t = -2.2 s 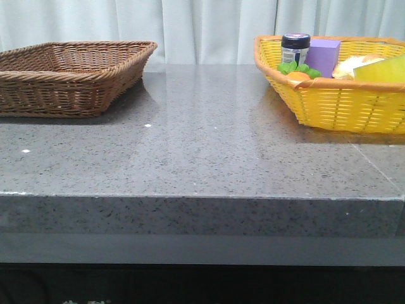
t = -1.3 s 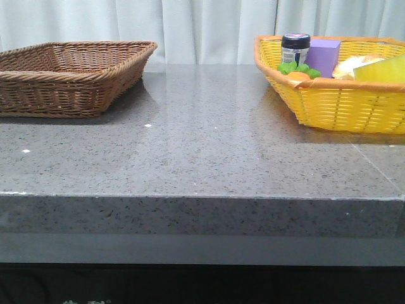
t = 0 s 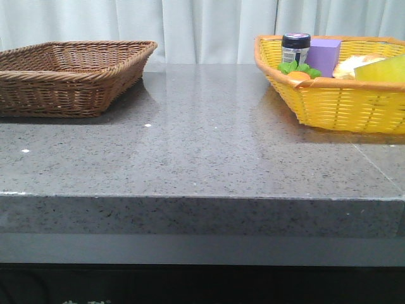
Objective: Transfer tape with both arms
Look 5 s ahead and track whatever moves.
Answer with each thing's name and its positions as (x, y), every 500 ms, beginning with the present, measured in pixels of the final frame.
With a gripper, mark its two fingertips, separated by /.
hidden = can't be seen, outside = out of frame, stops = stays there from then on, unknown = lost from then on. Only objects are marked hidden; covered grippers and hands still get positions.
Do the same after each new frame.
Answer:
yellow tape roll: (396, 82) (396, 82) (396, 82) (396, 82) (396, 79) (395, 60) (394, 41) (353, 19) (242, 30) (188, 96) (189, 115)
robot's right gripper: outside outside outside outside outside (401, 57)/outside outside outside (230, 7)/(247, 12) (208, 87)/(224, 89) (196, 70)/(223, 74)

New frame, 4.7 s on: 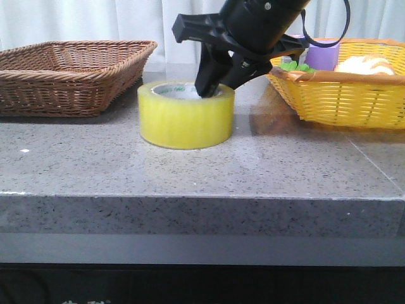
yellow tape roll: (186, 115) (190, 116) (190, 116) (190, 116) (190, 116) (190, 116) (190, 116) (190, 116) (192, 115) (171, 56) (141, 17)
robot's left gripper: outside outside outside outside outside (109, 0)/(147, 1) (160, 64)/(195, 65) (148, 92)/(181, 95) (154, 97)/(168, 99) (165, 54)/(176, 54) outside
robot's right gripper: (204, 87)/(223, 89) (200, 40)/(217, 44) outside outside outside stops

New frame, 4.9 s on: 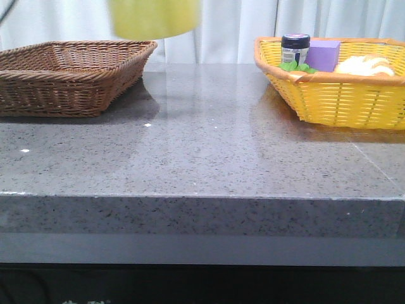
yellow tape roll: (155, 11) (95, 40) (71, 60) (72, 73) stops
robot's left gripper: outside (22, 10)/(33, 10) (32, 48)/(52, 48) (34, 35)/(41, 35) outside outside outside stops

